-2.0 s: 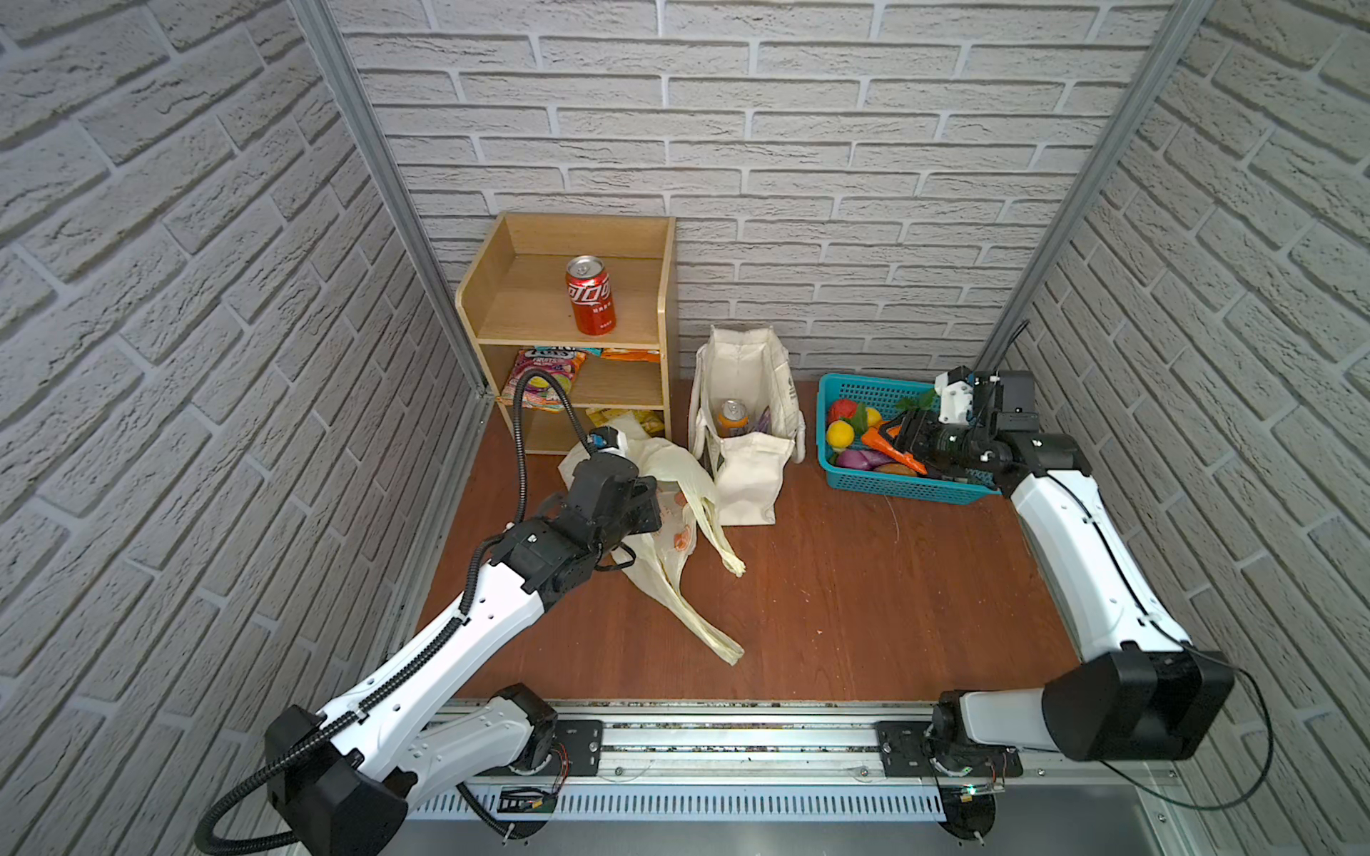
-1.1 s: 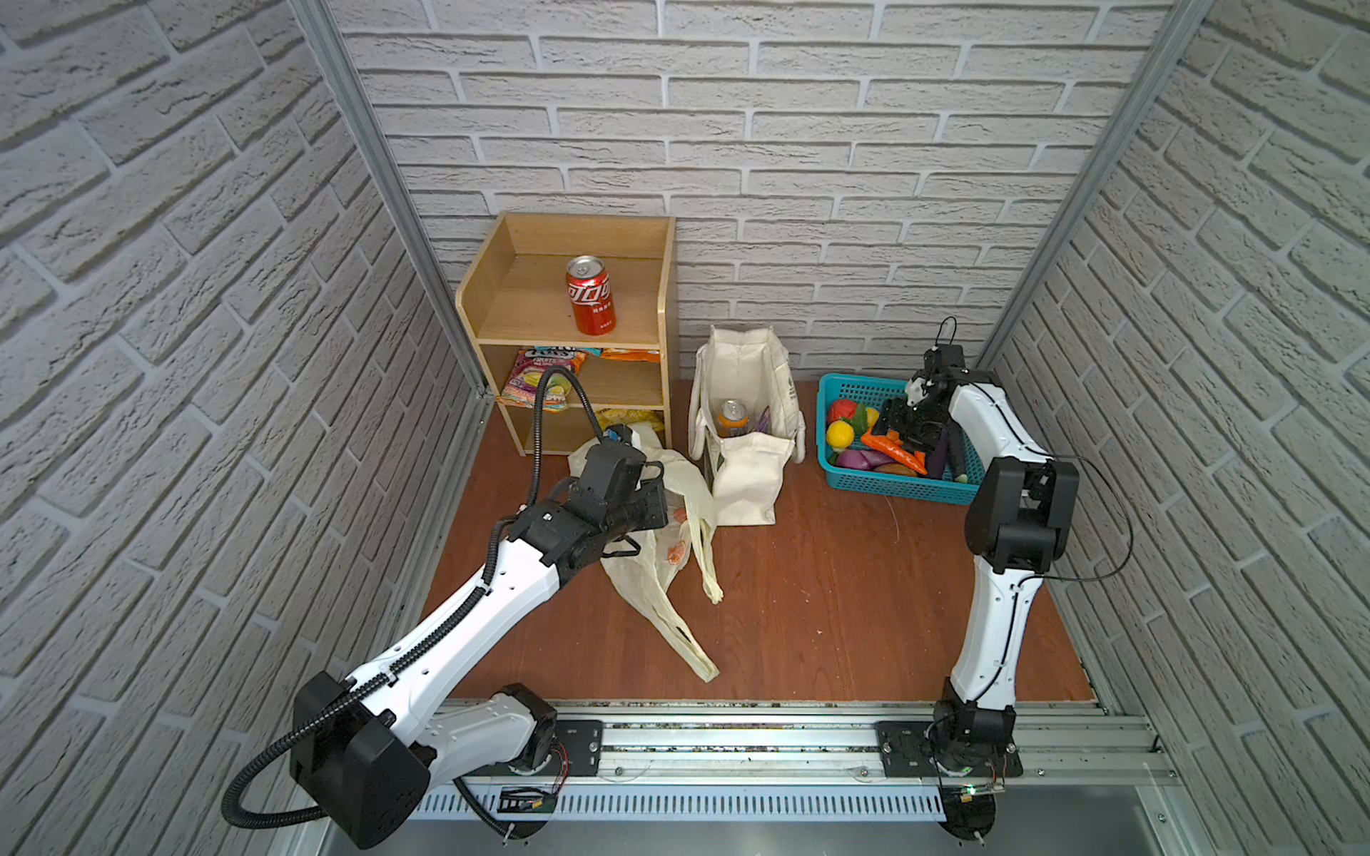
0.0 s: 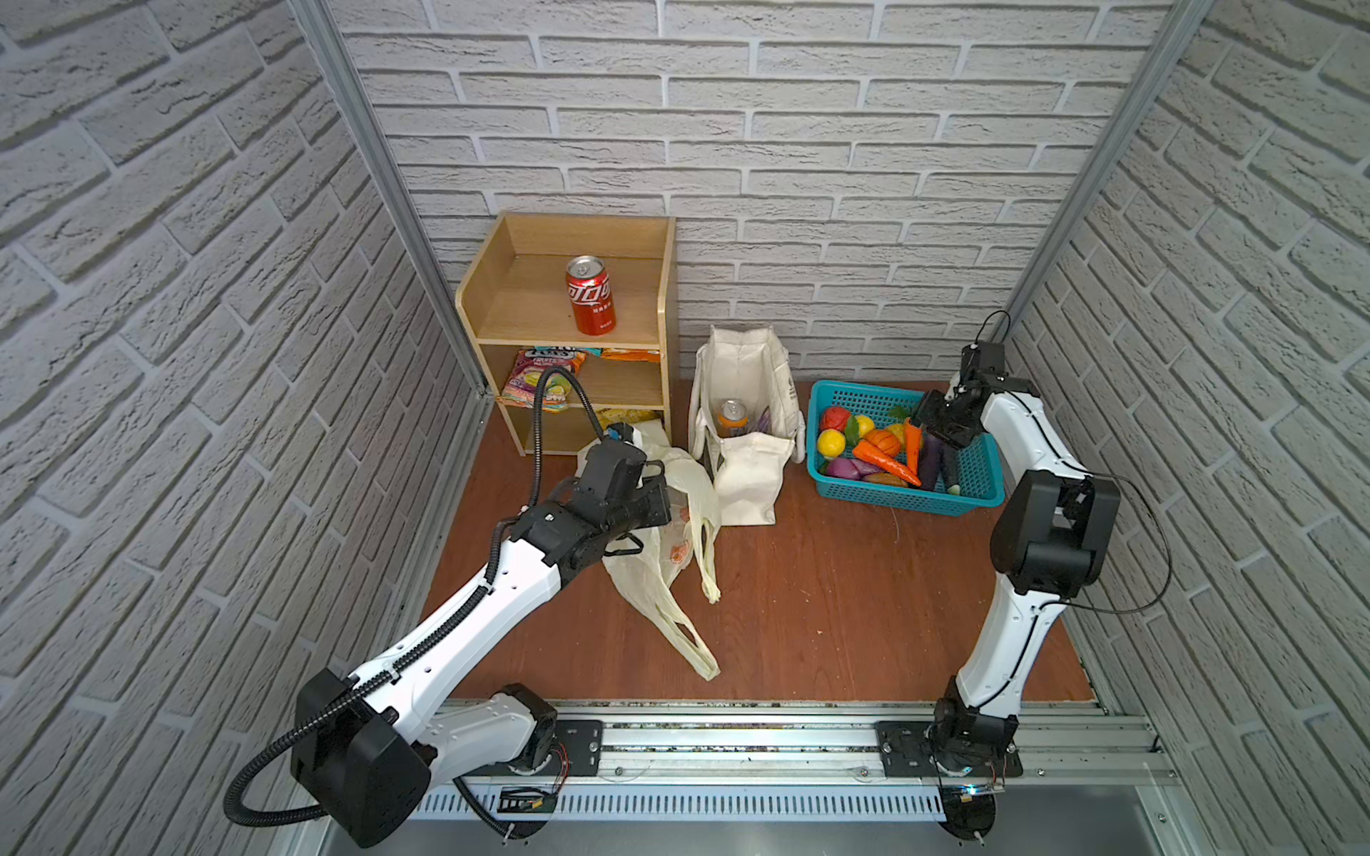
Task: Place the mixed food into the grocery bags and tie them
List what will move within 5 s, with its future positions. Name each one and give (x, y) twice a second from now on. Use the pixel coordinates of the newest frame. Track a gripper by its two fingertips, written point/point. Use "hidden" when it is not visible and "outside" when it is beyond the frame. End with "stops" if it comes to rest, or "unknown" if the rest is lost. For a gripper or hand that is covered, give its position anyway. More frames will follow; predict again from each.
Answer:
cream plastic grocery bag: (653, 526) (653, 526) (652, 527) (648, 528) (644, 529) (640, 532) (640, 534) (641, 523) (648, 535) (653, 555) (658, 566)
orange carrot with green top: (914, 447) (912, 450) (906, 445) (896, 429) (832, 473) (732, 568) (705, 597) (724, 557) (734, 531) (737, 510) (722, 501)
robot's left gripper: (659, 491)/(660, 491) (658, 490)/(659, 490) (658, 490)/(658, 490) (652, 492)/(652, 492) (651, 489)/(652, 489) (645, 485)/(645, 485) (651, 482)/(651, 482) (664, 488)/(664, 488) (678, 499)/(678, 499) (684, 507)/(685, 507) (688, 516)/(688, 516)
robot's right gripper: (912, 420)/(937, 435) (905, 435)/(926, 447) (907, 436)/(915, 442) (917, 400)/(925, 406) (811, 455)/(819, 457) (717, 611)/(724, 604) (697, 600)/(705, 595) (712, 564)/(720, 562) (724, 526)/(732, 522) (733, 510)/(740, 506) (714, 505)/(721, 501)

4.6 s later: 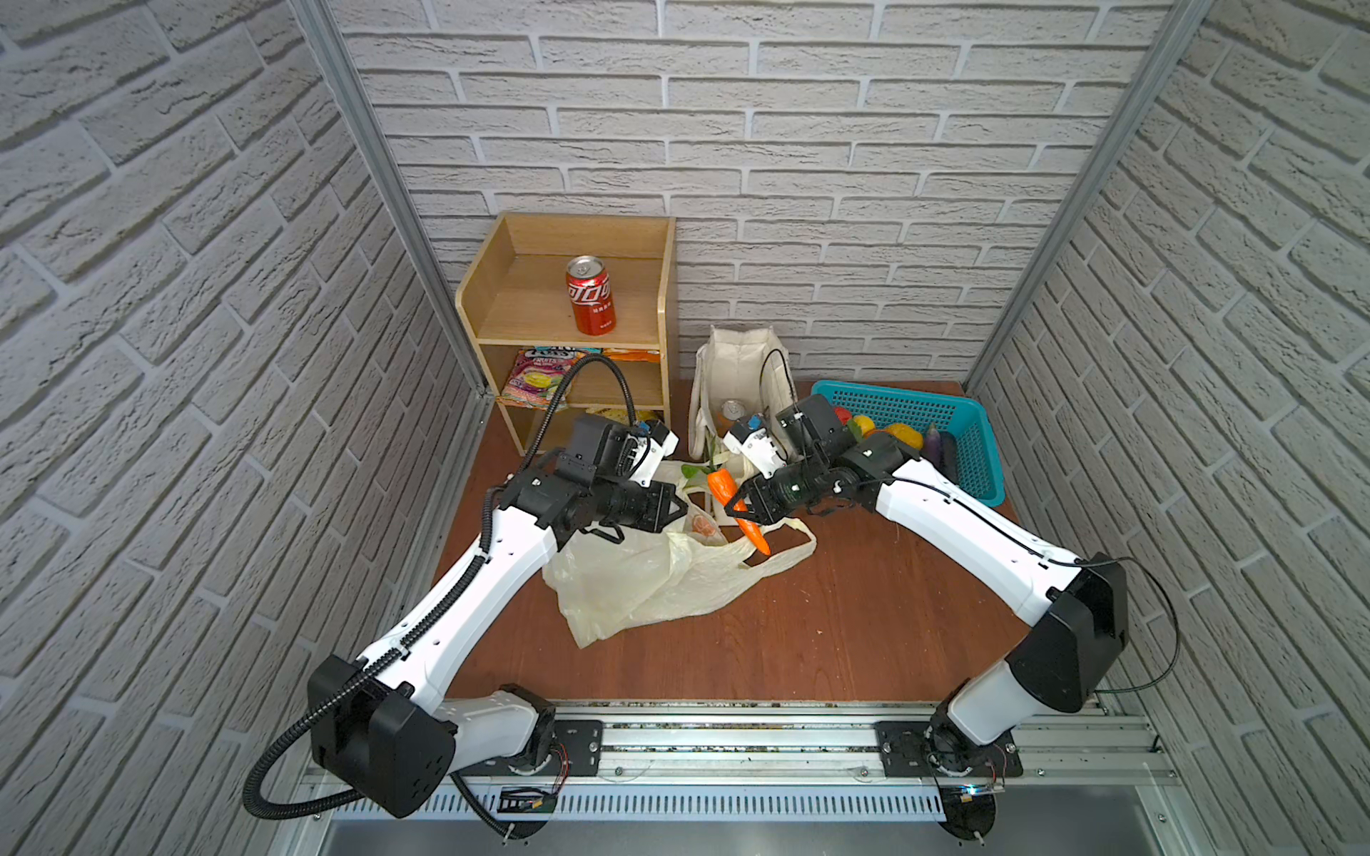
cream plastic grocery bag: (653, 559) (659, 568) (660, 565) (646, 529) (637, 523) (645, 529) (652, 537) (655, 550) (664, 559) (664, 551) (662, 541)
orange carrot with green top: (736, 509) (719, 499) (706, 491) (707, 507) (700, 530) hidden hidden hidden hidden hidden hidden
robot's left gripper: (685, 510)/(685, 510) (689, 516)/(689, 516) (668, 499)/(668, 499) (664, 456)/(664, 456) (668, 460)/(669, 460) (691, 480)/(692, 480) (697, 470)/(697, 470) (685, 474)/(685, 474) (665, 477)/(666, 477) (661, 469)/(661, 469) (663, 462)/(663, 462)
robot's right gripper: (729, 510)/(736, 506) (709, 501)/(716, 498) (696, 485)/(702, 485) (705, 488)/(712, 487) (695, 544)/(702, 540) (684, 503)/(692, 503) (656, 525)/(664, 525) (652, 538)/(673, 538) (685, 523)/(713, 517) (805, 430)/(835, 438) (863, 451)/(905, 452)

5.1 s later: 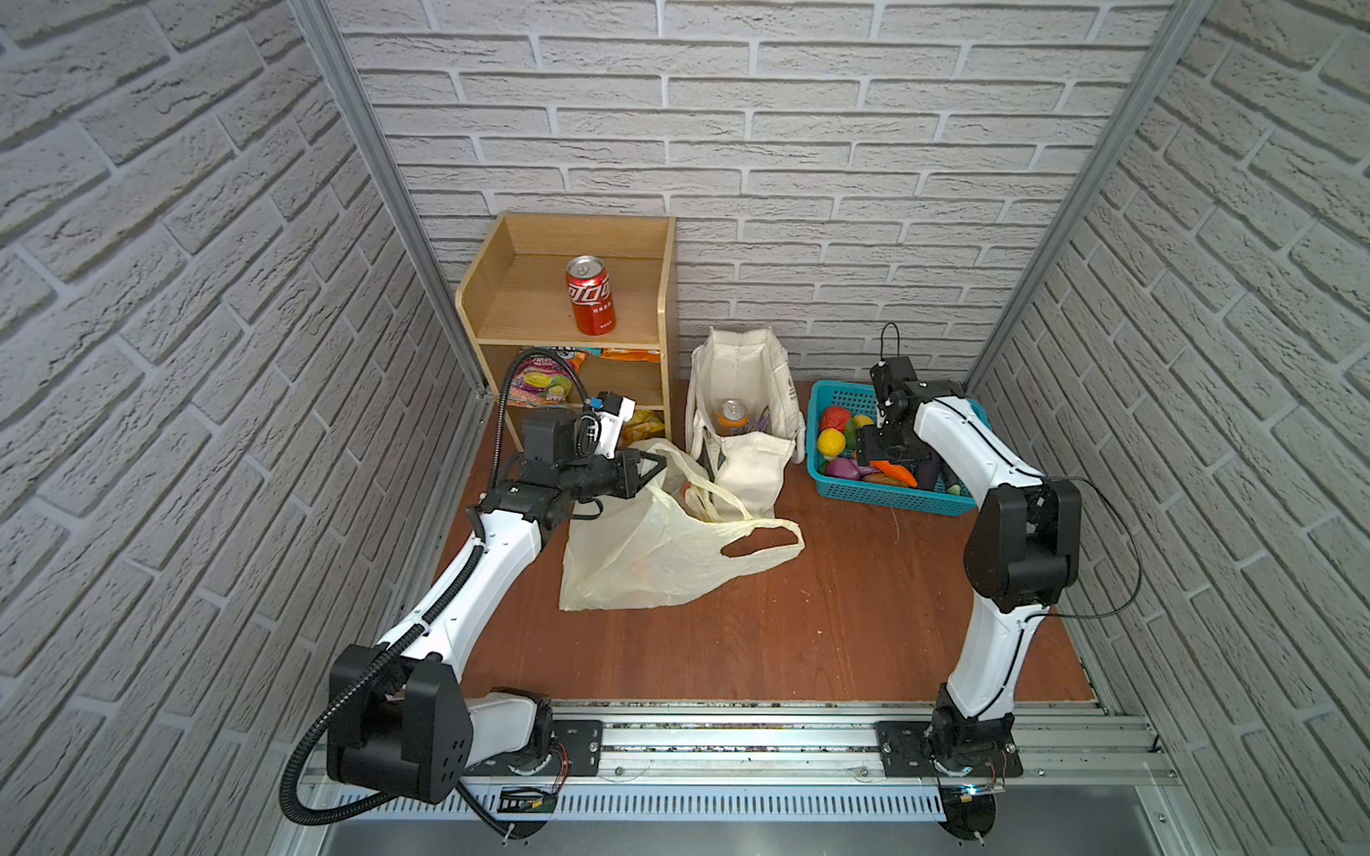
cream plastic grocery bag: (661, 539) (661, 539) (661, 539) (661, 539) (661, 539) (658, 543) (648, 553) (643, 557) (639, 559) (634, 545) (636, 544)
orange carrot with green top: (888, 469) (890, 467) (893, 467) (891, 463) (888, 441) (861, 422) (762, 458) (709, 487) (696, 516) (693, 557) (682, 531)
robot's right gripper: (867, 460)/(908, 458) (864, 466)/(904, 460) (872, 458)/(899, 456) (874, 461)/(900, 463) (881, 443)/(893, 445) (876, 414)/(888, 417) (750, 463)/(760, 460) (688, 500)/(699, 494) (689, 526)/(699, 520) (693, 574)/(703, 567) (662, 545)/(672, 540)

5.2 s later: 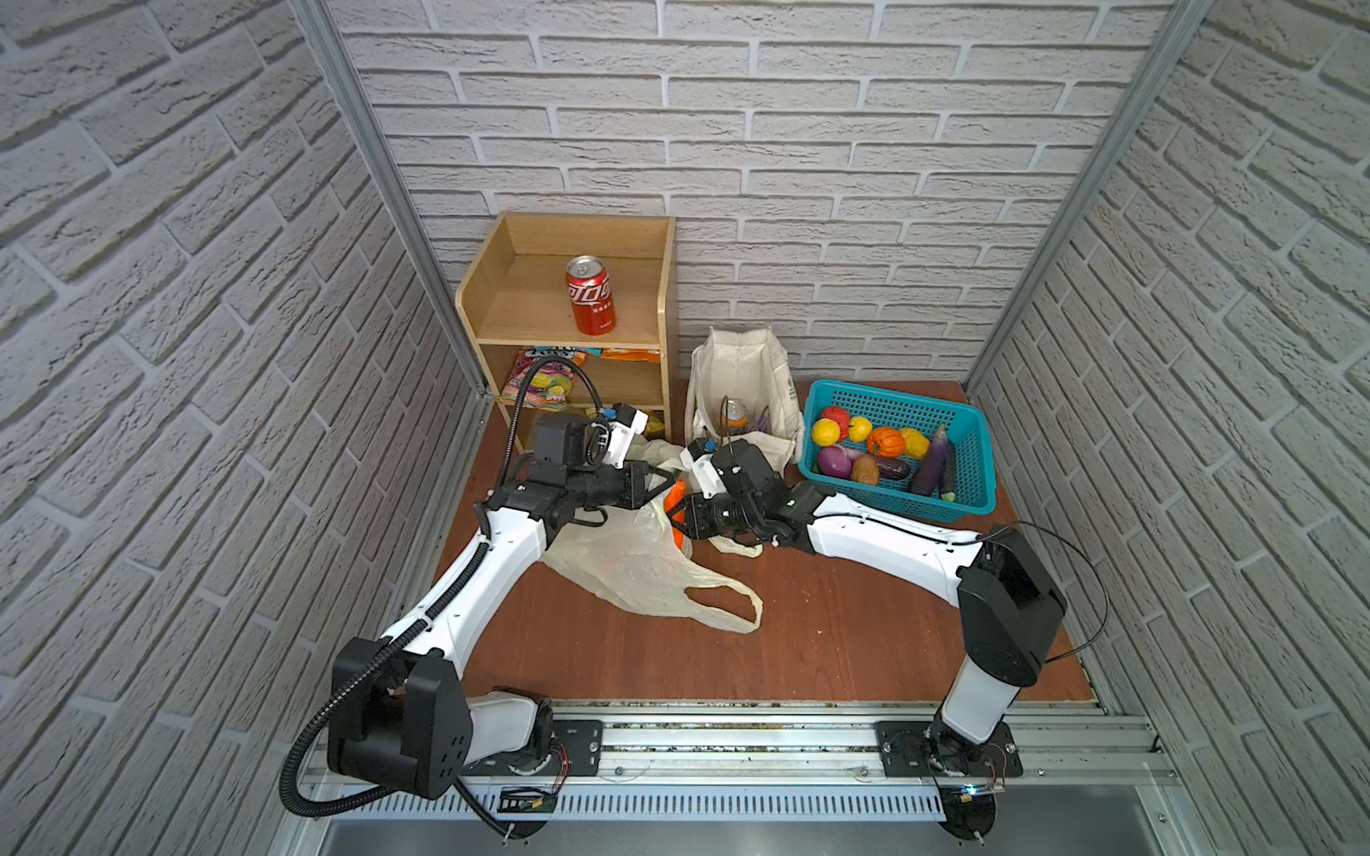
cream plastic grocery bag: (638, 546) (635, 541) (631, 536) (634, 535) (635, 533) (673, 543) (729, 559) (736, 565) (736, 565) (736, 565) (724, 565)
robot's left gripper: (674, 480)/(674, 480) (677, 470)/(678, 470) (658, 458)/(659, 458) (656, 458)/(656, 458) (655, 458)/(655, 458) (642, 448)/(642, 447) (610, 439)/(636, 439) (650, 433)/(682, 441) (699, 441)/(733, 456) (729, 439)/(744, 446) (685, 424)/(685, 424)
robot's right gripper: (665, 519)/(676, 517) (641, 543)/(664, 541) (643, 544)/(672, 537) (673, 540)/(702, 527) (728, 604)/(761, 588) (737, 512)/(738, 511) (774, 438)/(775, 437) (781, 465)/(782, 464) (783, 461)/(784, 459) (785, 466)/(786, 465) (809, 411)/(810, 410)

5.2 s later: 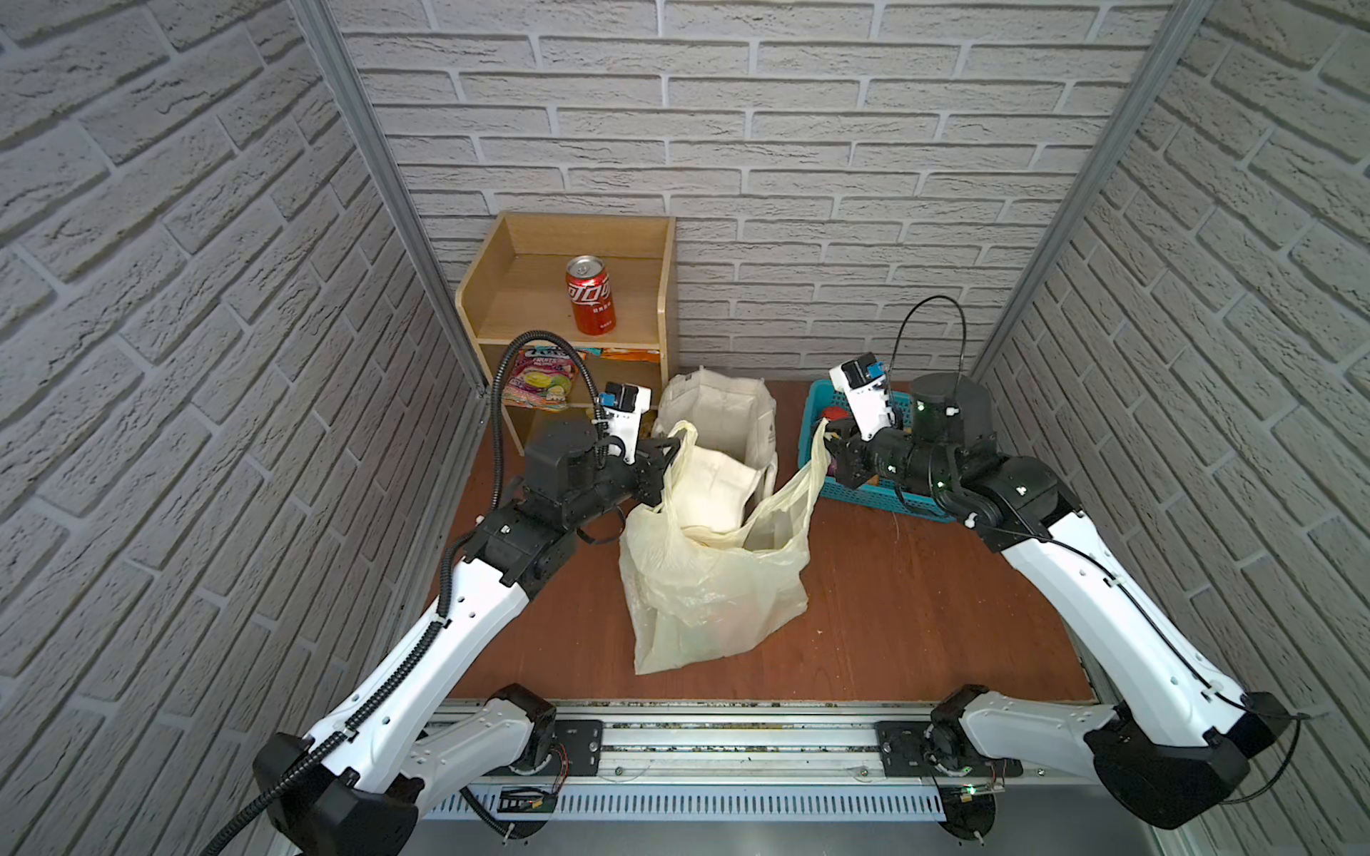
white tote bag: (715, 452) (712, 467) (711, 474) (711, 475) (706, 469) (708, 449) (732, 420) (756, 392) stops
robot's left gripper: (675, 441)/(676, 441) (673, 429)/(673, 429) (648, 463)/(648, 463) (651, 469)/(651, 469) (656, 468)/(656, 468) (662, 465)/(662, 465) (665, 464)/(665, 465) (664, 461)/(665, 461) (663, 461)/(664, 461) (661, 460)/(662, 460) (660, 443)/(661, 444)
robot's right gripper: (814, 429)/(816, 429) (825, 431)/(826, 431) (802, 462)/(833, 450) (795, 380)/(833, 374) (742, 423)/(768, 420) (754, 373)/(756, 373) (806, 317)/(822, 326) (790, 323)/(819, 329) (724, 410)/(759, 398) (697, 437)/(721, 427) (741, 405)/(743, 405)

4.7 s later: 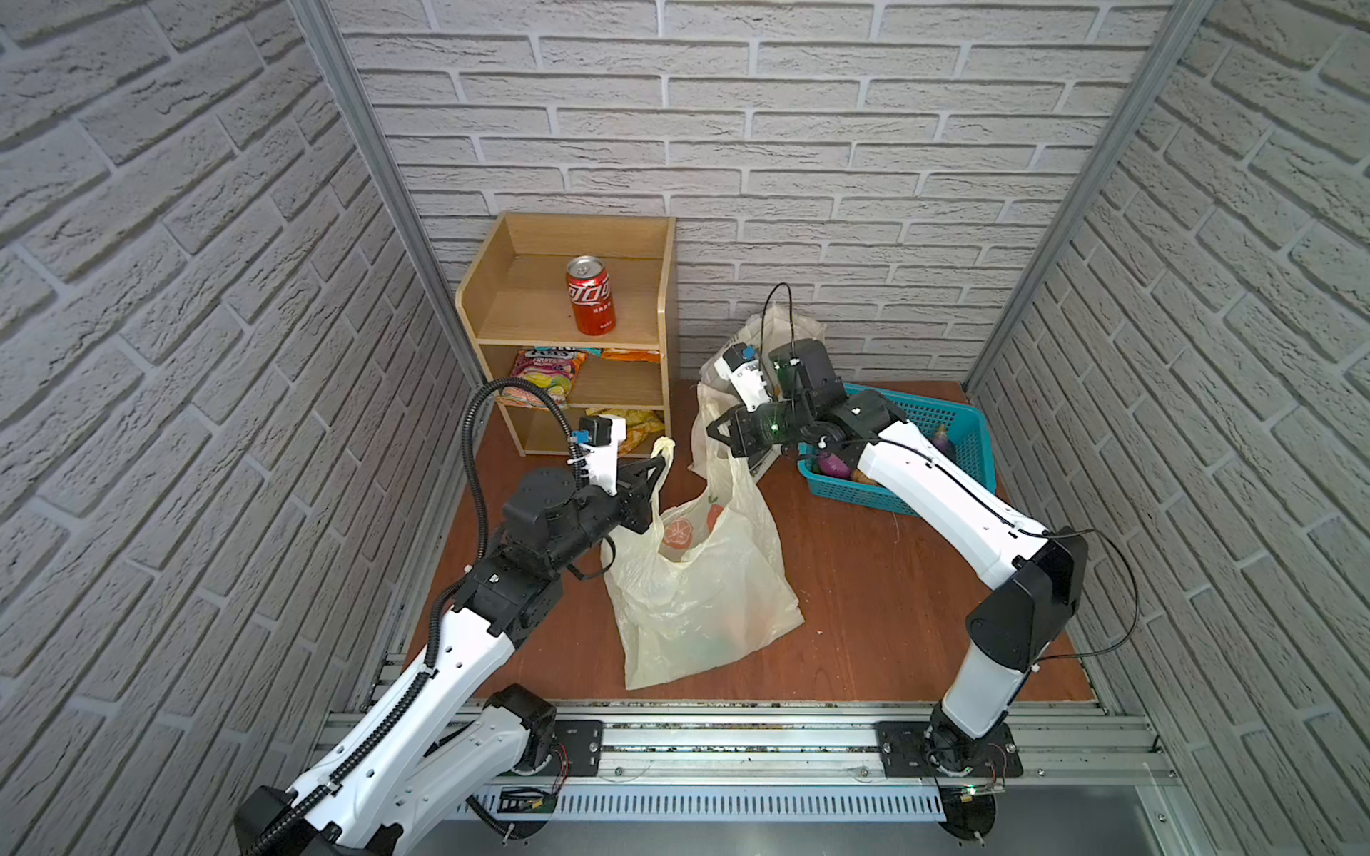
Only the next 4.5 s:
cream plastic grocery bag: (700, 576) (720, 524) (764, 503) (766, 490) (768, 488) (768, 489) (768, 491) (770, 494) (775, 500) (779, 505)
robot's left gripper: (661, 460)/(661, 460) (671, 411)/(672, 411) (682, 438)/(683, 438) (687, 429)/(687, 429) (695, 419)/(696, 419) (702, 417)/(702, 418) (707, 418)/(707, 418) (680, 421)/(714, 436) (672, 417)/(710, 442) (696, 421)/(727, 449)
robot's right gripper: (708, 431)/(710, 430) (793, 381)/(795, 380) (811, 458)/(820, 456) (829, 407)/(862, 399) (742, 411)/(774, 401) (706, 397)/(738, 392) (698, 391)/(713, 390) (714, 375)/(715, 375) (715, 392)/(716, 391) (715, 398)/(716, 398)

